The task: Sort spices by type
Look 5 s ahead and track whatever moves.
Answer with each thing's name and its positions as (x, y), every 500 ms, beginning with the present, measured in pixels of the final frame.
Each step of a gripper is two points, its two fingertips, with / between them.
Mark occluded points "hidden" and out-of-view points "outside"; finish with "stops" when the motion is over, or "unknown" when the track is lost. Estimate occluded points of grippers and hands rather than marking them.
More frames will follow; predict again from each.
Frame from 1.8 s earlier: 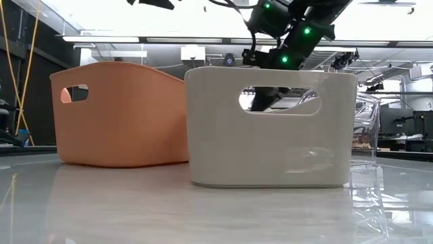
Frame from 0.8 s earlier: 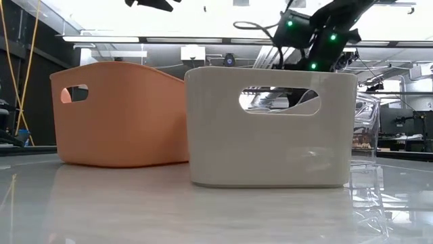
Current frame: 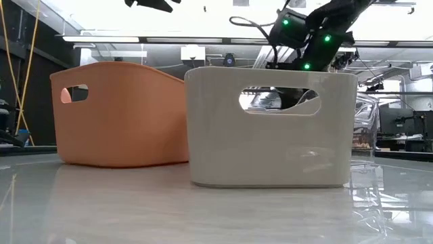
robot's left gripper: (173, 11)/(180, 3) (170, 15)/(174, 1) (163, 49)/(172, 37) (160, 57)/(169, 46) (131, 107)/(145, 103) (131, 112)/(149, 108) (128, 125)/(148, 123) (128, 131)/(146, 130) (139, 117)/(150, 115) (160, 48)/(163, 39) (167, 100)/(164, 98)
robot's right gripper: (279, 126)/(279, 126) (303, 98)/(303, 98) (301, 87)/(301, 87) (313, 50)/(313, 50) (303, 70)/(303, 70) (301, 78)/(301, 78) stops

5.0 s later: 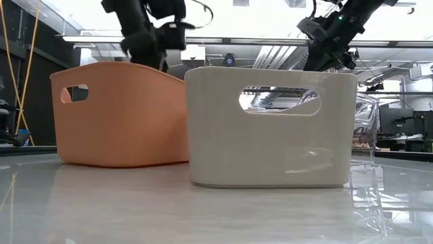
robot's left gripper: (167, 100)/(164, 98) (171, 115)/(164, 116) (170, 117)/(164, 118) (169, 101)/(165, 102) (162, 66)/(163, 53) (24, 22)/outside outside outside outside outside outside
robot's right gripper: (302, 79)/(302, 80) (302, 79)/(302, 79) (301, 79)/(301, 79) (301, 79)/(301, 79) (301, 79)/(301, 79) (301, 79)/(301, 79) (277, 45)/(277, 45) (275, 48)/(275, 48) (276, 67)/(276, 67) stops

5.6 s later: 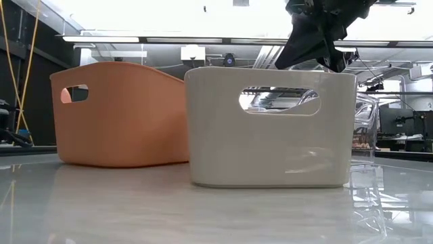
robot's left gripper: outside outside outside outside outside (140, 19)/(142, 8) (186, 78)/(184, 76) (183, 113)/(179, 117) (183, 114)/(178, 118) (192, 81)/(191, 82) (188, 3)/outside
robot's right gripper: (277, 67)/(277, 67) (278, 68)/(278, 68) (278, 68)/(278, 68) (278, 68)/(278, 68) (278, 68)/(278, 68) (275, 66)/(275, 66) (270, 38)/(270, 38) (269, 31)/(269, 31) (268, 31)/(268, 31) (265, 35)/(265, 35) (292, 12)/(292, 12)

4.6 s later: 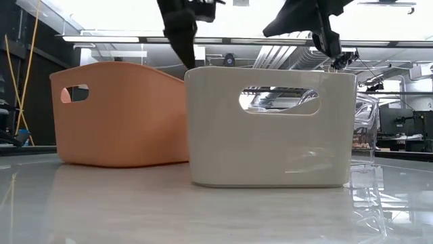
black seasoning can with yellow lid: hidden hidden hidden hidden hidden hidden hidden (427, 105) (425, 105) (413, 106) (401, 107)
robot's left gripper: (192, 72)/(193, 71) outside outside outside outside outside outside outside outside outside outside
robot's right gripper: (264, 35)/(264, 35) (322, 4)/(322, 4) outside outside outside outside outside outside outside outside outside

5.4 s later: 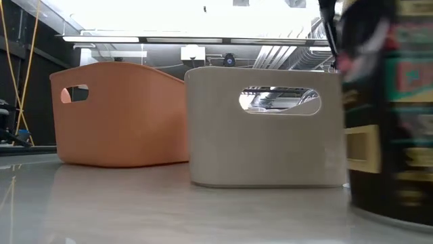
black seasoning can with yellow lid: (391, 108) (264, 111) (150, 104) (150, 104) (150, 104) (150, 104) (151, 104) (151, 104) (154, 103) (158, 103) hidden
beige plastic bin: (270, 127) (255, 127) (223, 127) stops
robot's left gripper: outside outside outside outside outside outside (198, 38)/outside (192, 47)/outside (191, 80)/(123, 51) (189, 10)/outside (177, 3)/outside
robot's right gripper: outside (311, 79)/(311, 79) outside outside outside outside outside outside outside outside outside

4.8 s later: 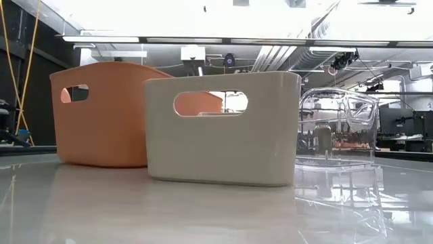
robot's left gripper: outside (193, 60)/(198, 52) (198, 100)/(203, 97) (200, 109)/(208, 107) (193, 76)/(202, 68) (133, 77)/(133, 77) (149, 111)/(149, 111) (158, 112)/(158, 112) (139, 122)/(139, 122) (138, 142)/(138, 142) (141, 143)/(141, 143)
robot's right gripper: outside outside outside outside outside outside (421, 98)/(421, 98) (423, 93)/(423, 93) (423, 93)/(423, 93) (422, 94)/(422, 94) (431, 93)/(431, 93)

